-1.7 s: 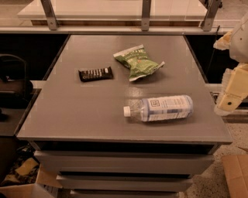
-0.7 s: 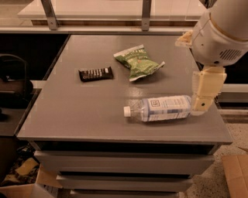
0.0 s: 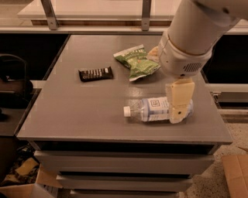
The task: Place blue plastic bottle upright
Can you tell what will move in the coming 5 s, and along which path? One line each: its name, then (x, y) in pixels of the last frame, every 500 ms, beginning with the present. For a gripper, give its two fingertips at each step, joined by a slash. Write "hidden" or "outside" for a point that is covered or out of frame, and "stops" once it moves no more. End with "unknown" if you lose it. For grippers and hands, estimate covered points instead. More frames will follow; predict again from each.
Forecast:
clear plastic bottle with blue label: (160, 109) (160, 109) (160, 109) (160, 109) (160, 108) (160, 105) (159, 97) (156, 90) (146, 87) (136, 83) (130, 82)
robot gripper: (175, 121)/(147, 57) (167, 125)/(146, 67) (161, 128)/(147, 74) (157, 130)/(150, 81) (154, 126)/(152, 90) (153, 119)/(152, 94) (152, 110)/(150, 86) (149, 103)/(147, 80) (138, 98)/(137, 75) (128, 94)/(128, 70) (121, 91)/(123, 69)

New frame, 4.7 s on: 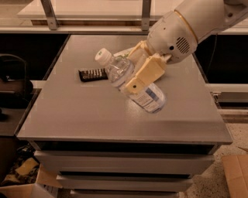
clear plastic bottle with blue label: (133, 82) (129, 82) (124, 81) (121, 82) (121, 85) (124, 86) (127, 86) (129, 86) stops
robot gripper: (124, 92)/(125, 69) (120, 90)/(122, 69) (116, 89)/(119, 69) (113, 88)/(117, 70) (114, 90)/(118, 73) (117, 91)/(121, 74) (121, 92)/(125, 75) (123, 92)/(127, 75) (124, 92)/(128, 75) stops

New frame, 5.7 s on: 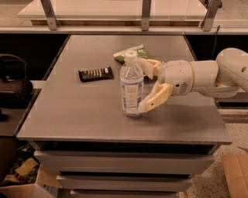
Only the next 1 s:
robot gripper: (140, 109)/(135, 60) (145, 110)/(138, 62) (151, 111)/(141, 64)

